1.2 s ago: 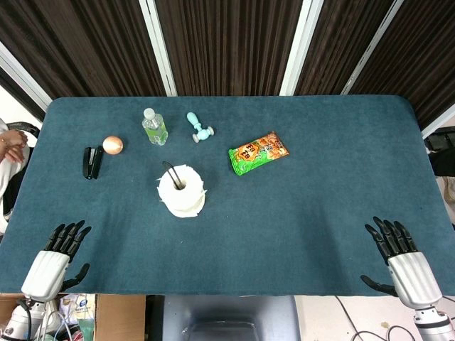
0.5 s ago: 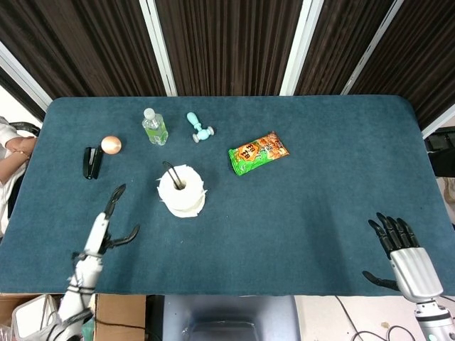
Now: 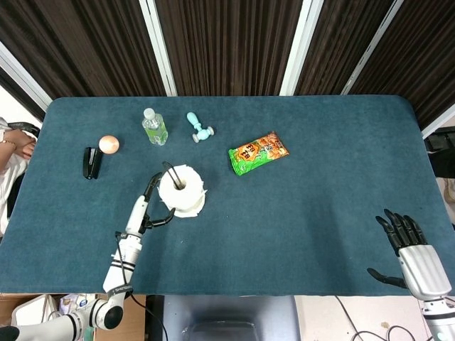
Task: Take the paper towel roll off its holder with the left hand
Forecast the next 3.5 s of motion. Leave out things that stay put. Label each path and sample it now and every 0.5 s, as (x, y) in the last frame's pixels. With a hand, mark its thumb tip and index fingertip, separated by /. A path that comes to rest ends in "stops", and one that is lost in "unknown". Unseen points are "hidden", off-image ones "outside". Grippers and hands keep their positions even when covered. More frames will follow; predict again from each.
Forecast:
white paper towel roll: (182, 191) (188, 191) (189, 191) (186, 174) (138, 134) (119, 163) (122, 180) (128, 191)
black wire towel holder: (183, 192) (189, 191) (191, 191) (194, 189) stops
left robot hand: (174, 209)/(161, 173) (187, 207)/(174, 173) (187, 205)/(176, 173) (183, 192)/(168, 156) (136, 161)/(109, 114) (119, 184)/(98, 146) (113, 196)/(92, 159) (107, 202)/(82, 163)
right robot hand: (368, 269)/(376, 217) (371, 271)/(381, 217) (371, 271)/(381, 218) (372, 274)/(381, 220) (370, 274)/(378, 221) (366, 275)/(372, 222) (364, 276)/(370, 224) (364, 277)/(370, 225)

